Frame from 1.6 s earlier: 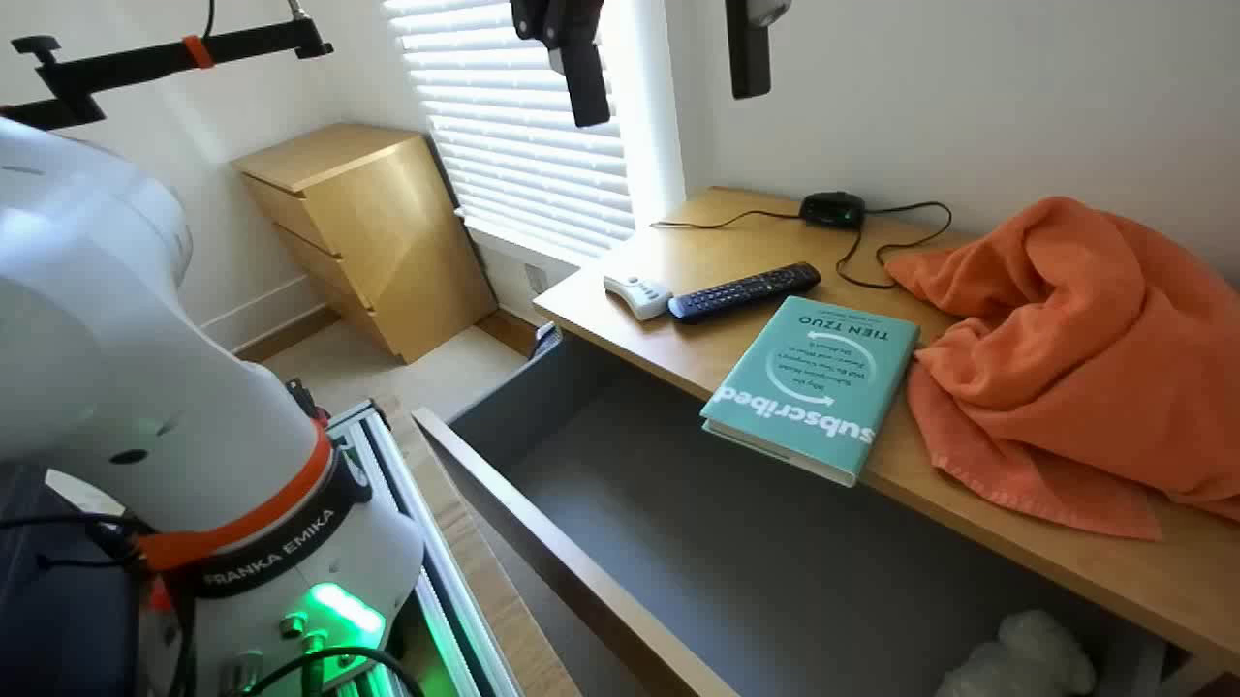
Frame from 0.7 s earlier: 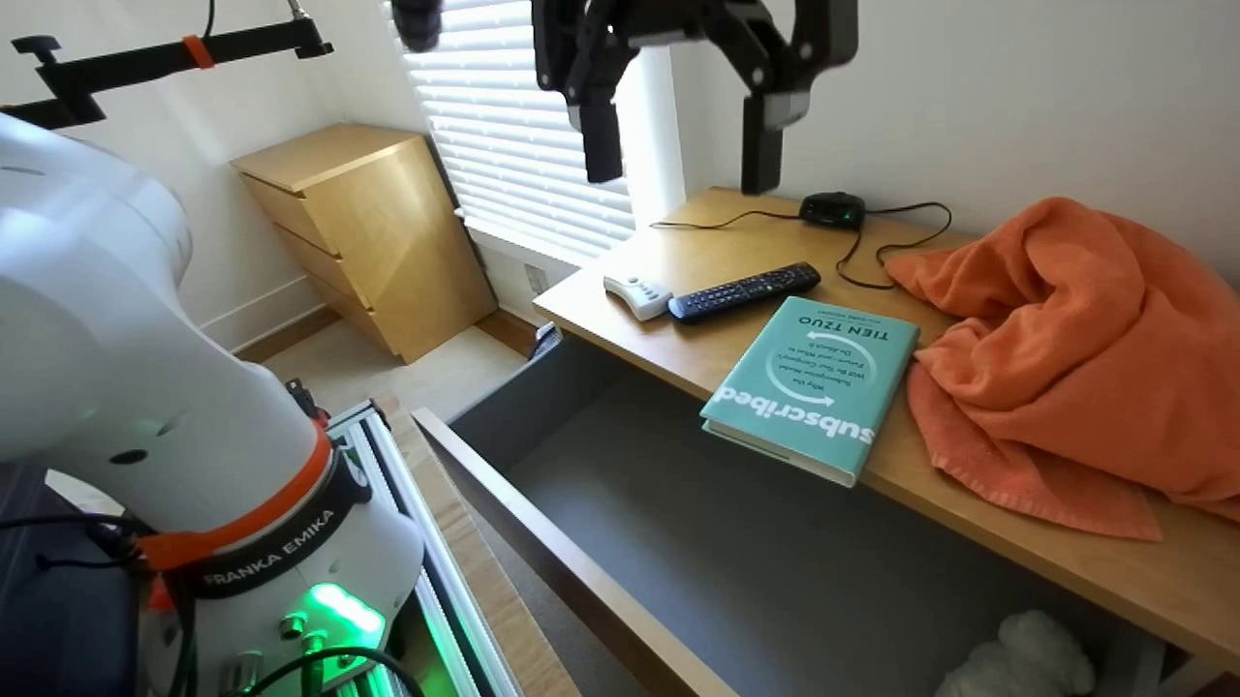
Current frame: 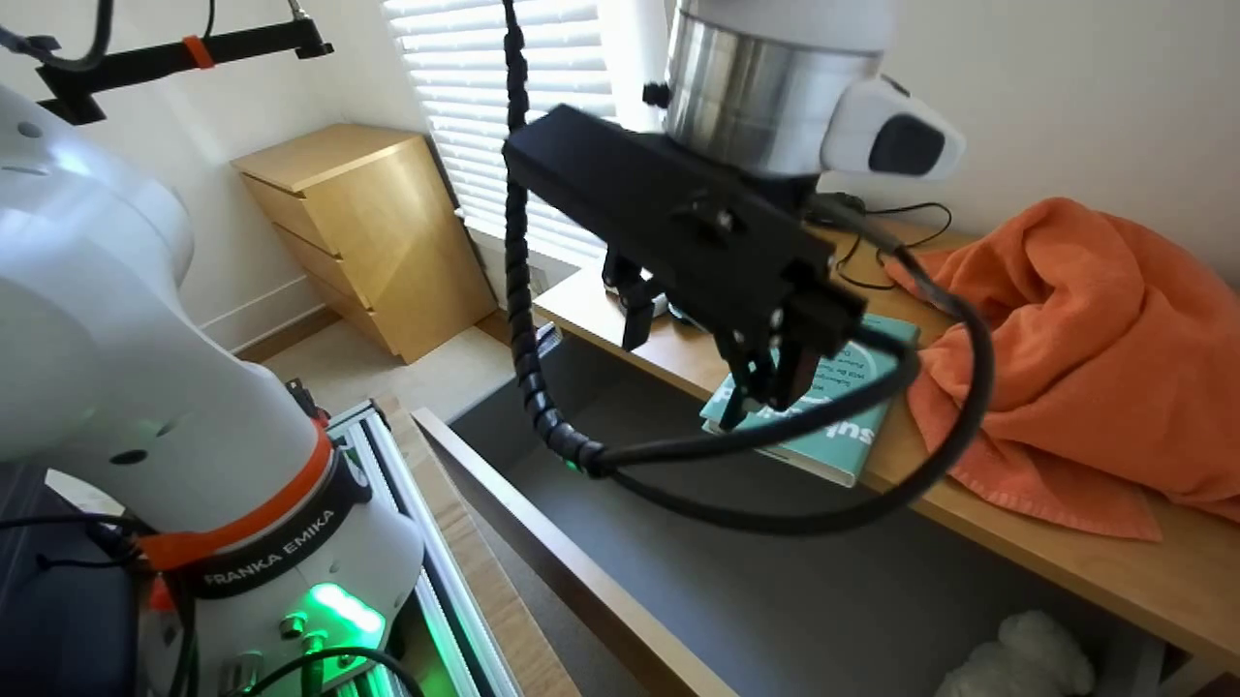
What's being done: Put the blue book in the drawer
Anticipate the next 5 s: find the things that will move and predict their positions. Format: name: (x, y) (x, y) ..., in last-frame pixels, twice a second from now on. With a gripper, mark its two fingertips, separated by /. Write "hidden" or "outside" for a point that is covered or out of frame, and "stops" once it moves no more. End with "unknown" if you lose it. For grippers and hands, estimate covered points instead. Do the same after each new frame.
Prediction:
blue book: (812, 383) hidden hidden hidden hidden hidden hidden (812, 383) (811, 384) (803, 385) (787, 384)
black two-finger gripper: (632, 347)/(728, 426) (643, 411)/(728, 497) (653, 475)/(728, 567) (669, 466)/(734, 566) (708, 444)/(750, 552) (735, 432)/(764, 538) (761, 422)/(779, 525) (787, 411)/(793, 512) (789, 409)/(795, 499) (779, 415)/(786, 468) (767, 418)/(773, 453)

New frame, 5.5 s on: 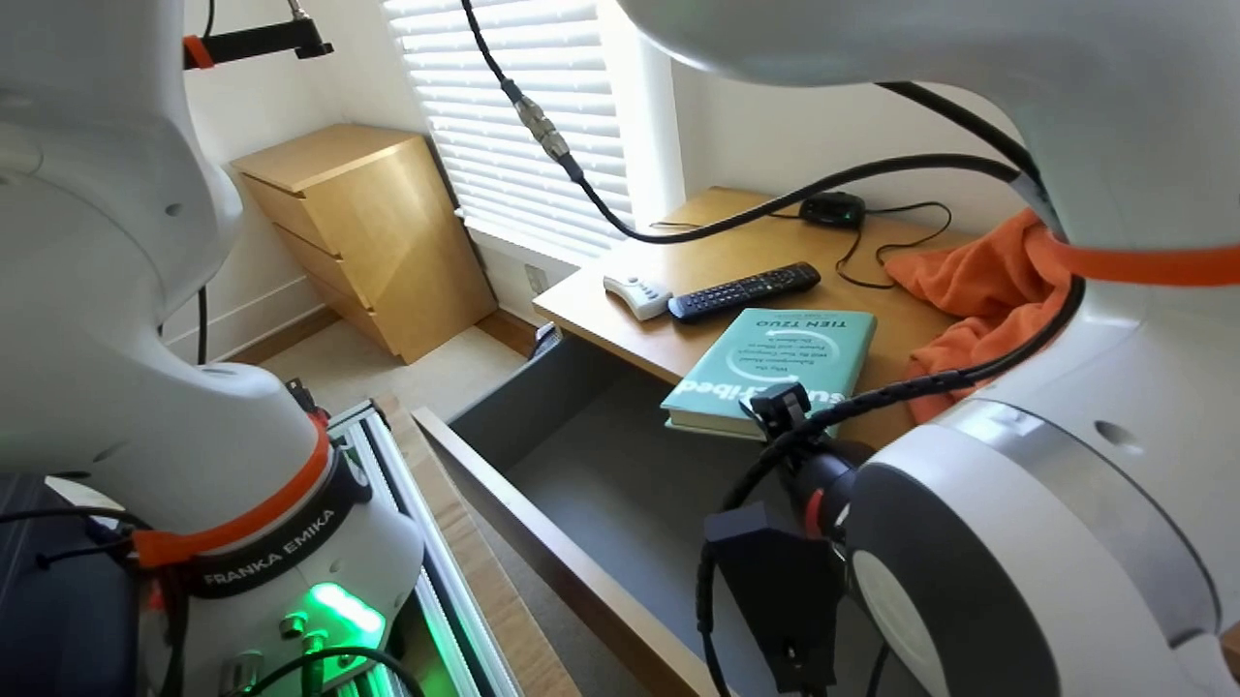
blue book: (773, 376) (780, 379) (788, 383) (793, 385) (794, 385) (796, 385) (795, 384) (790, 384) (779, 388) (762, 393) (754, 398)
black two-finger gripper: (750, 403)/(756, 436) (758, 413)/(764, 447) (766, 423)/(772, 457) (770, 425)/(776, 466) (767, 412)/(774, 469) (765, 399)/(772, 473) (756, 403)/(764, 475) (748, 414)/(756, 468) (737, 423)/(745, 463) (720, 436)/(728, 470) (712, 440)/(722, 476)

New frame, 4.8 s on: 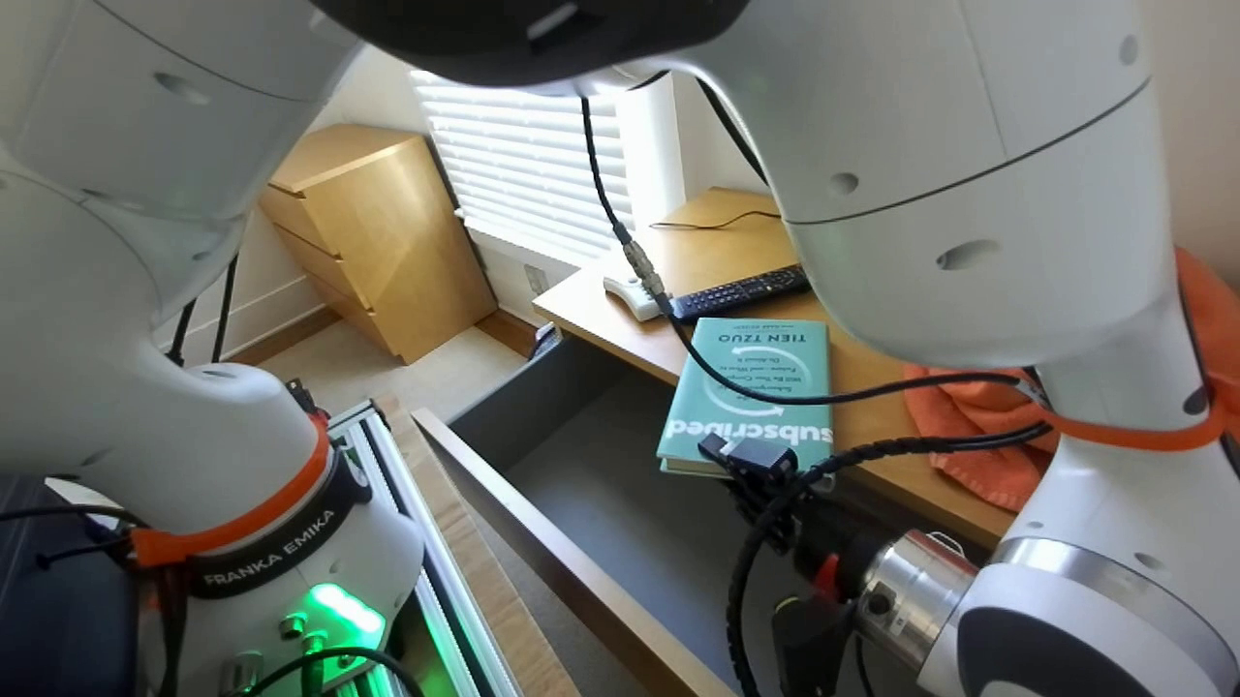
blue book: (750, 397) (761, 399) (761, 393) (761, 388) (757, 384) (742, 386) (719, 393) (686, 406) (653, 420) (629, 434) (627, 467)
black two-finger gripper: (707, 443)/(717, 476) (720, 436)/(730, 474) (731, 430)/(739, 469) (742, 424)/(749, 463) (746, 423)/(752, 461) (731, 432)/(740, 468) (712, 439)/(722, 473) (687, 441)/(697, 475) (661, 443)/(672, 476) (643, 449)/(654, 486) (637, 474)/(649, 511)

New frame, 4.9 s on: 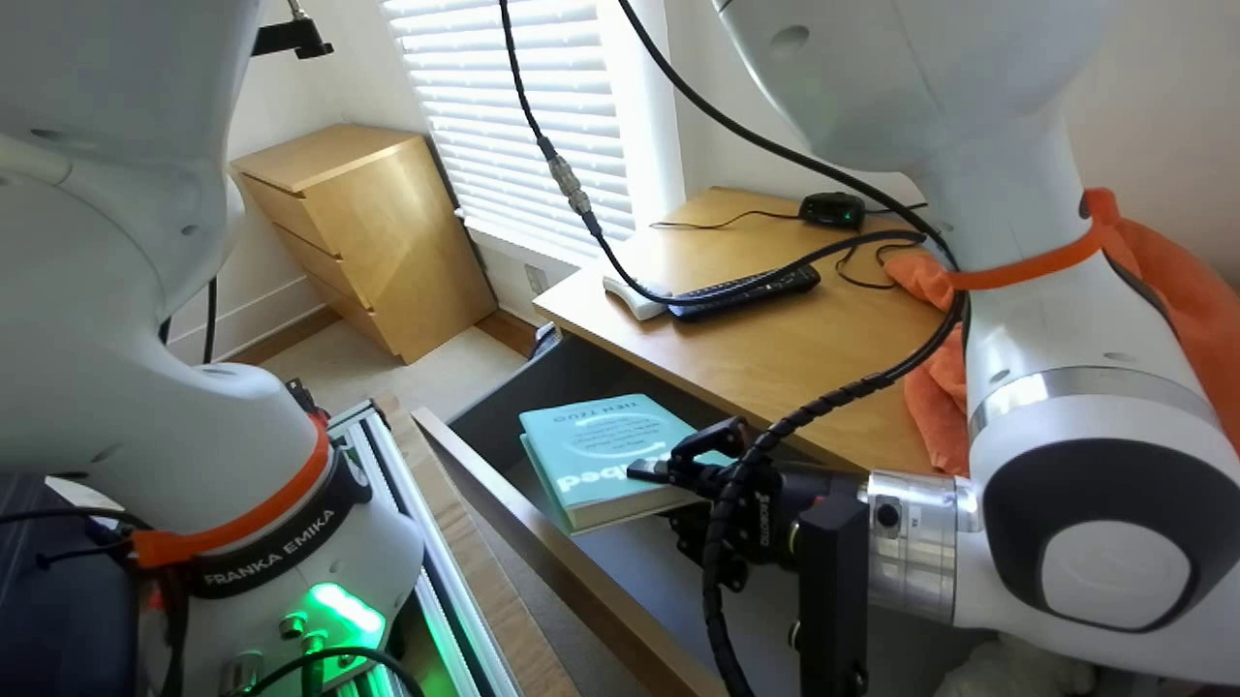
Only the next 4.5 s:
blue book: (624, 461) (649, 512) (707, 569) (735, 590) (744, 583) (758, 587) (763, 596) stops
black two-finger gripper: (634, 469)/(645, 505) (661, 510)/(672, 545) (705, 558)/(715, 593) (729, 576)/(739, 612) (737, 560)/(748, 615) (740, 540)/(764, 647) (741, 539)/(777, 652) (748, 529)/(809, 635) (743, 500)/(823, 599) (732, 476)/(818, 567)

